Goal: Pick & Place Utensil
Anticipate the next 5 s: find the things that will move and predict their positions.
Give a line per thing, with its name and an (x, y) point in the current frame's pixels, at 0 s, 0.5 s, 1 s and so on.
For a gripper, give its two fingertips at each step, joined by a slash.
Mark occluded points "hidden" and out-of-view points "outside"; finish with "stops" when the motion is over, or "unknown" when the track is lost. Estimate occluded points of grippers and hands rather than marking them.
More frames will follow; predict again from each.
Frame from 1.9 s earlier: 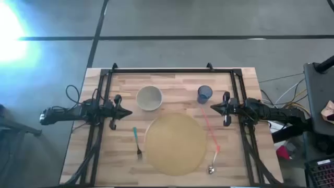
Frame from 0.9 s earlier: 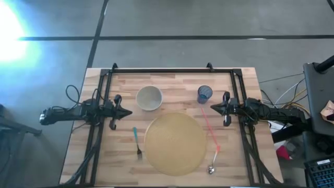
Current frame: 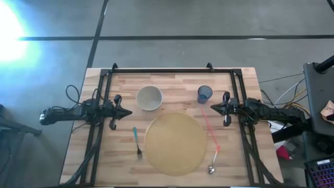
robot's left gripper: (132, 114)/(132, 114) (132, 114)/(132, 114) (132, 114)/(132, 114) (132, 114)/(132, 114) (132, 113)/(132, 113) (132, 105)/(132, 108) (125, 89)/(127, 93) (127, 84)/(130, 87) (125, 81)/(129, 83) (130, 81)/(134, 84) (134, 87)/(138, 89)

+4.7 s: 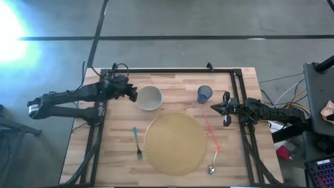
white bowl: (149, 98) (149, 98) (149, 98) (149, 98) (149, 98) (149, 99) (150, 101) (156, 103) (161, 111) (165, 124) (172, 135)
robot's left gripper: (132, 85)/(136, 87) (134, 87)/(138, 89) (135, 90)/(139, 92) (135, 91)/(139, 93) (137, 93)/(140, 95) (137, 95)/(141, 97) (140, 95)/(140, 95) (147, 93)/(147, 93) (156, 101)/(156, 101) (159, 112)/(159, 112) (167, 121)/(167, 121)

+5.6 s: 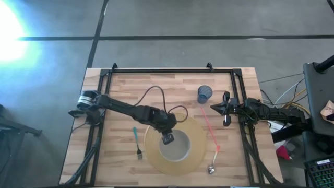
robot's left gripper: (171, 131)/(171, 131) (171, 133)/(171, 134) (172, 135)/(172, 136) (172, 135)/(172, 135) (171, 133)/(173, 136) (169, 126)/(170, 132) (167, 112)/(168, 118) (163, 109)/(164, 116) (159, 107)/(160, 113) stops
robot's right gripper: (210, 107)/(210, 107) (210, 107)/(210, 107) (210, 107)/(210, 107) (210, 107)/(210, 107) (210, 107)/(210, 107) (210, 107)/(210, 107) (210, 107)/(210, 107) (210, 107)/(210, 107) (214, 102)/(214, 102) (224, 97)/(224, 97) (219, 90)/(219, 90)

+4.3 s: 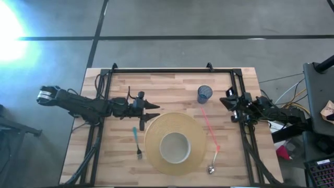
robot's right gripper: (220, 99)/(220, 99) (226, 94)/(226, 94) (213, 86)/(213, 86) (208, 86)/(208, 86) (207, 89)/(208, 86) (204, 94)/(206, 90) (200, 99)/(203, 95) (199, 101)/(202, 97) (200, 100)/(202, 96) (202, 98)/(202, 98) (205, 102)/(205, 102)

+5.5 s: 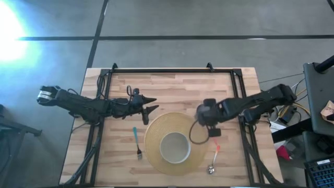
blue translucent cup: (203, 114) (197, 121) (196, 124) stops
robot's left gripper: (156, 100)/(158, 105) (156, 100)/(158, 105) (156, 100)/(158, 105) (156, 100)/(158, 105) (156, 100)/(158, 105) (156, 101)/(158, 106) (156, 101)/(158, 106) (155, 100)/(158, 106) (155, 100)/(158, 106) (152, 99)/(155, 104) (139, 112)/(143, 116)
robot's right gripper: (205, 120)/(205, 120) (200, 128)/(200, 128) (200, 131)/(200, 131) (199, 132)/(199, 132) (198, 133)/(198, 133) (198, 133)/(198, 133) (199, 134)/(199, 133) (200, 136)/(198, 131) (201, 135)/(199, 128) (206, 131)/(204, 125) (208, 114)/(209, 108)

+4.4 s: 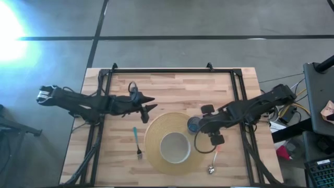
robot's left gripper: (154, 99)/(157, 104) (140, 107)/(144, 110) (139, 127)/(143, 130) (136, 138)/(141, 139) (135, 141)/(140, 142) (135, 142)/(141, 143) (135, 144)/(140, 144) (136, 145)/(141, 146) (135, 146)/(141, 147) (135, 146)/(138, 146) (135, 146)/(136, 146)
robot's right gripper: (205, 132)/(203, 126) (207, 116)/(208, 110) (211, 104)/(212, 99) stops

